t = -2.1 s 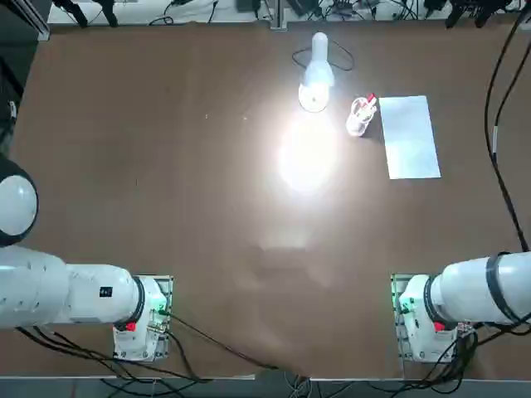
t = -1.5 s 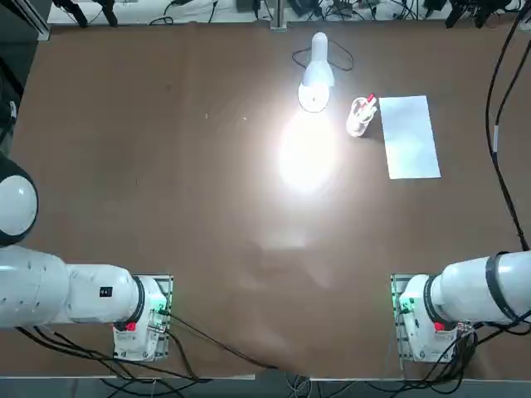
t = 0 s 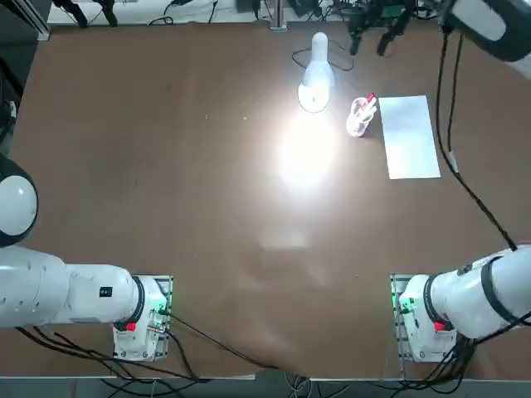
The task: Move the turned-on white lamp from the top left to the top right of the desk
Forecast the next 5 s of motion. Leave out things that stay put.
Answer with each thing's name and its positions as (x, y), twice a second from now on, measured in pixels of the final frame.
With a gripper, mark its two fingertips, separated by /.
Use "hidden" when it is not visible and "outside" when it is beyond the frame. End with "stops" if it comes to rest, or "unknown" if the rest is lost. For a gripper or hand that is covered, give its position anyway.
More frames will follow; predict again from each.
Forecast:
white desk lamp: (316, 76) (316, 76) (316, 76) (316, 76) (316, 76) (316, 75) (325, 67) (359, 44) (394, 22) (449, 35) (489, 46)
right gripper: (353, 54)/(381, 55) (331, 53)/(358, 54) (310, 51)/(336, 53) (308, 57)/(334, 58) (310, 59)/(331, 59) (313, 57)/(327, 58) (313, 53)/(327, 54) outside outside outside (504, 4)/(518, 9)

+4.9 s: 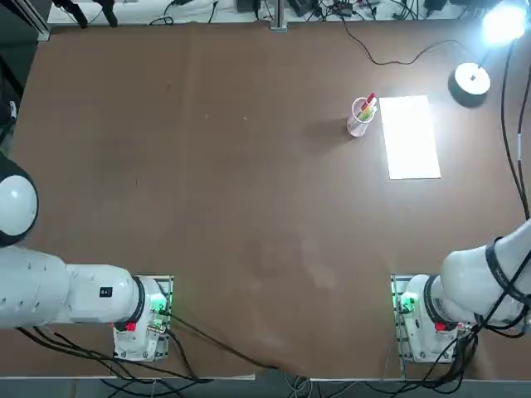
white desk lamp: (490, 45) (481, 51) (474, 51) (470, 49) (465, 51) (462, 55) (459, 59) (457, 63) stops
right gripper: (507, 3)/(520, 7) (497, 9)/(510, 14) (490, 11)/(503, 16) (486, 11)/(499, 16) (481, 14)/(495, 19) (477, 21)/(490, 26) (473, 28)/(486, 33) (468, 33)/(484, 39) (465, 28)/(488, 35) (466, 14)/(495, 20) outside

